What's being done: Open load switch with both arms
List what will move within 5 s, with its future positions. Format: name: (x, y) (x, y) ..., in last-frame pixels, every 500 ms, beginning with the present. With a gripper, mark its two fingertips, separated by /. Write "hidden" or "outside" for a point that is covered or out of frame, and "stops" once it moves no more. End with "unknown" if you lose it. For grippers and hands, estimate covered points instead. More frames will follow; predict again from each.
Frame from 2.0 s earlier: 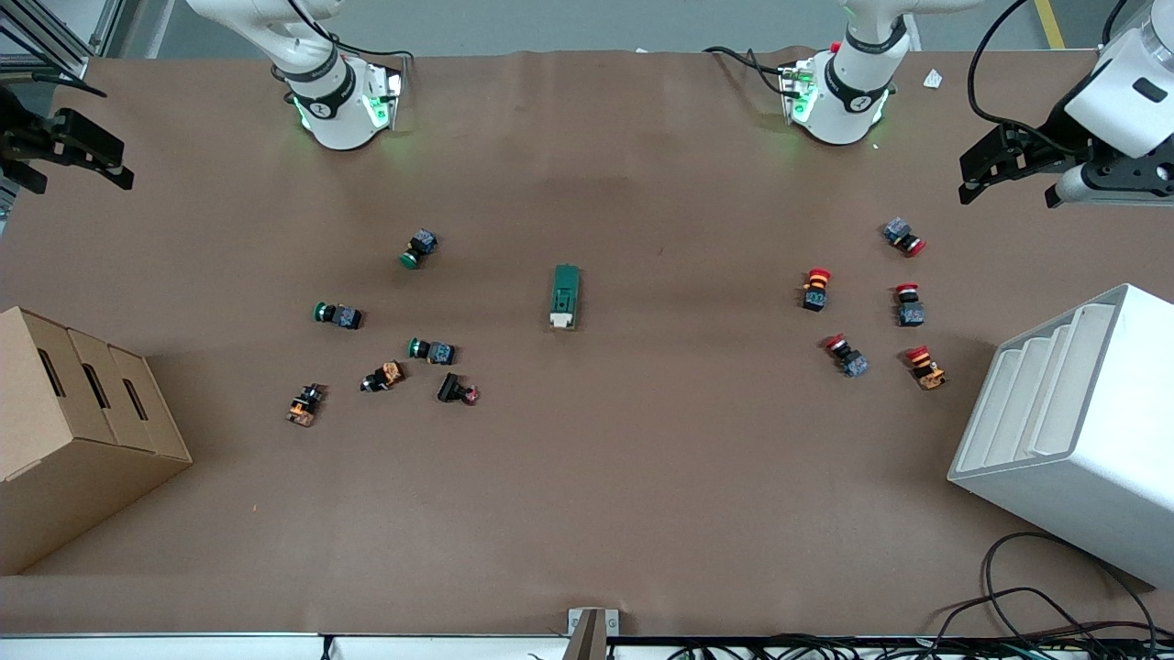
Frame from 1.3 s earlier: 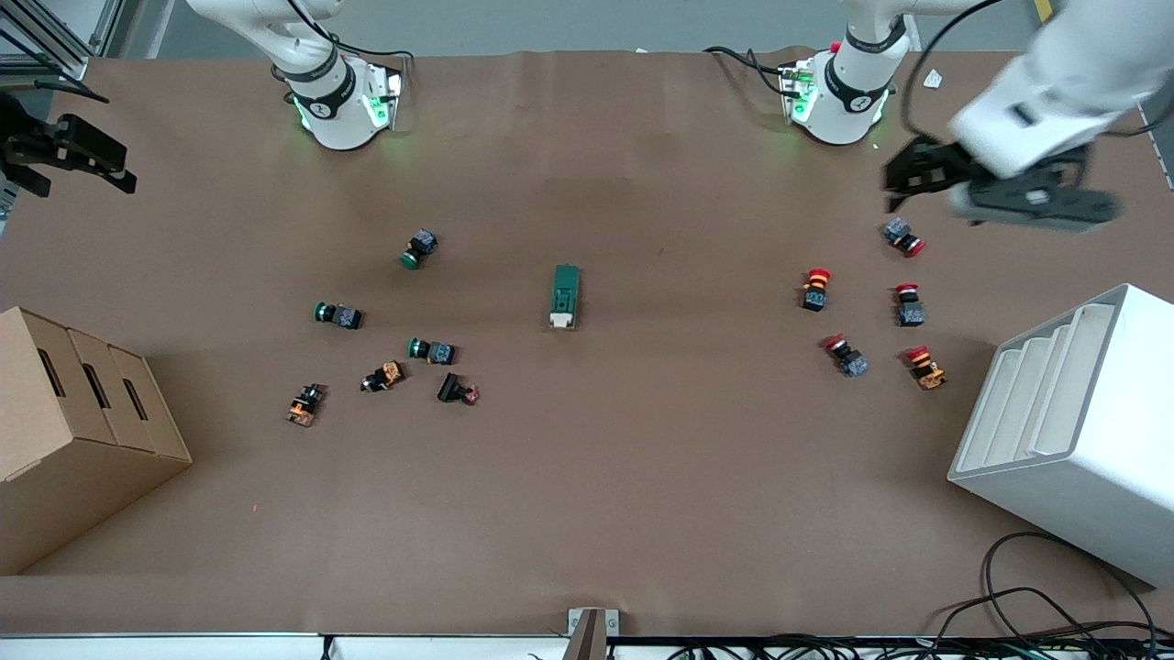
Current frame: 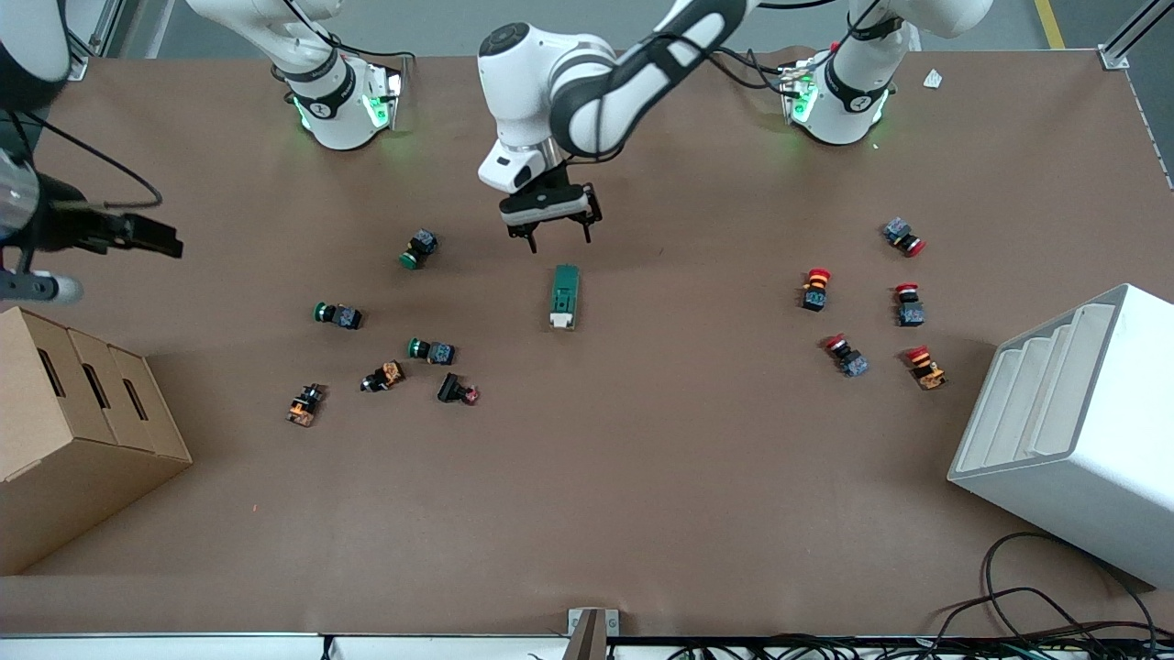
robot's left gripper: (536, 250)/(586, 240) (537, 257)/(582, 251) (538, 260)/(583, 261) (547, 274)/(591, 275) stops
robot's right gripper: (112, 247)/(180, 251) (224, 273)/(277, 301) (364, 290)/(405, 330) (463, 294)/(490, 339) (525, 309)/(546, 352) (534, 298)/(554, 340) (534, 280)/(554, 323) (538, 257)/(559, 300) (537, 246)/(559, 289) (530, 260)/(551, 305) (535, 272)/(555, 318)

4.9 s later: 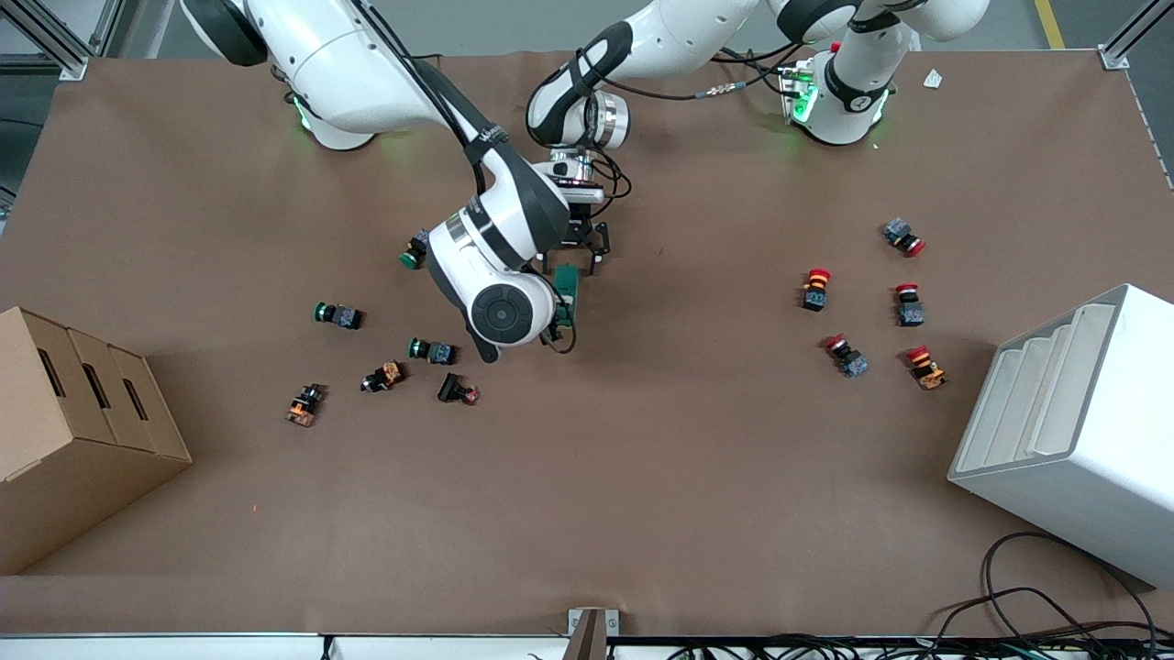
robot's left gripper: (546, 275)/(589, 277) (546, 275)/(589, 277) (546, 275)/(589, 277) (546, 275)/(589, 277) (546, 275)/(590, 277) (546, 275)/(590, 277) (546, 275)/(589, 276) (540, 267)/(586, 261) (554, 279)/(605, 263) (625, 303)/(684, 280) (731, 328)/(799, 305)
robot's right gripper: (531, 272)/(551, 318) (540, 257)/(562, 301) (532, 239)/(555, 282) (541, 227)/(564, 269) (540, 232)/(563, 273) (541, 234)/(563, 274) (511, 262)/(541, 301) (410, 316)/(456, 344) (272, 347)/(328, 357) (158, 350)/(220, 348) (108, 337)/(174, 334)

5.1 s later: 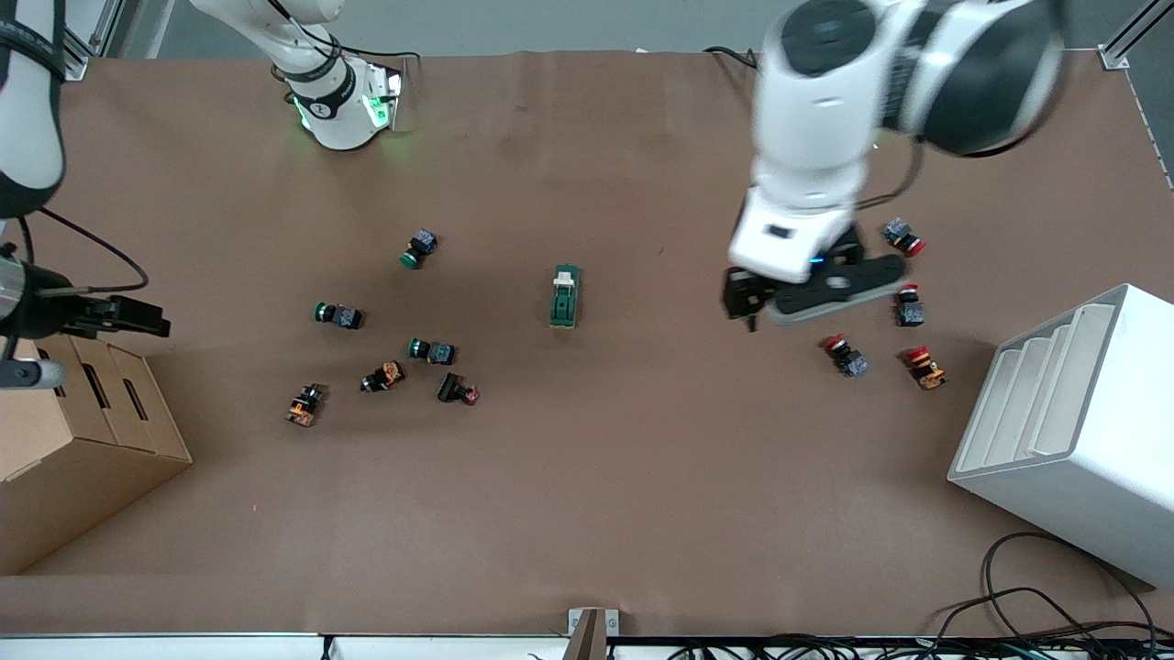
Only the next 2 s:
robot's left gripper: (752, 325)/(823, 304) (881, 273)/(960, 263) (960, 215)/(1043, 221) (962, 192)/(1043, 197) (963, 188)/(1045, 194)
robot's right gripper: (100, 332)/(167, 330) (85, 321)/(153, 319) (94, 313)/(162, 311) (93, 293)/(165, 289) (71, 265)/(146, 262)

